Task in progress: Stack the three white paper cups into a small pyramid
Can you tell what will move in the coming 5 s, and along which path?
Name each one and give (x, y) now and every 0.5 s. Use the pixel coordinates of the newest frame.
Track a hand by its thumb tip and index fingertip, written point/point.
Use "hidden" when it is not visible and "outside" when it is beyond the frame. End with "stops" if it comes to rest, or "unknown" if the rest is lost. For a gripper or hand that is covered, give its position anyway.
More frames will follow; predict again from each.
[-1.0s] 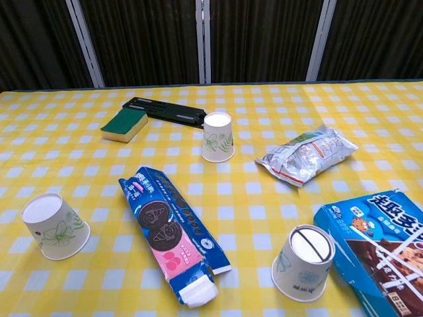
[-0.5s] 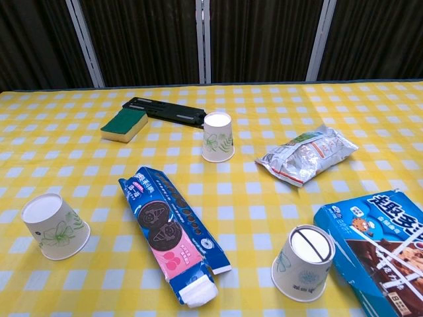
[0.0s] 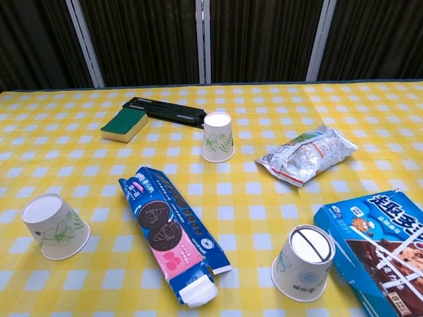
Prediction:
white paper cup with green print: (57, 227) (57, 227) (62, 226) (69, 205) (100, 150) (145, 119) (177, 128) (191, 135) stops
left robot hand: outside (15, 223)/(58, 174) (36, 229)/(69, 193) (46, 208)/(75, 177) (80, 151)/(104, 122) (132, 117)/(149, 92) (167, 126)/(182, 104) (182, 134)/(203, 100) (164, 132)/(190, 80) (70, 141)/(96, 65) outside

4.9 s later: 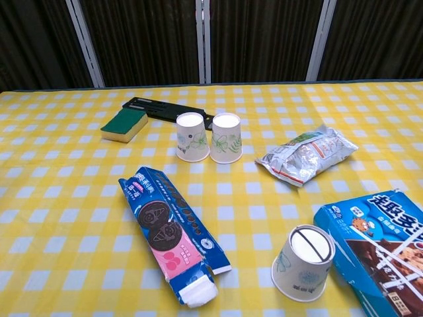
white paper cup with black stripes: (303, 264) (303, 264) (303, 264) (303, 264) (303, 264) (302, 259) (299, 227) (298, 134) (239, 91) (213, 96) (214, 102)
right robot hand: outside (414, 216)/(345, 125) (339, 239)/(277, 169) (321, 259)/(263, 195) (324, 271)/(272, 217) (326, 268)/(281, 223) (320, 232)/(284, 195) (317, 134)/(291, 103) (247, 87)/(233, 58) (216, 92)/(207, 67) (215, 98)/(206, 73)

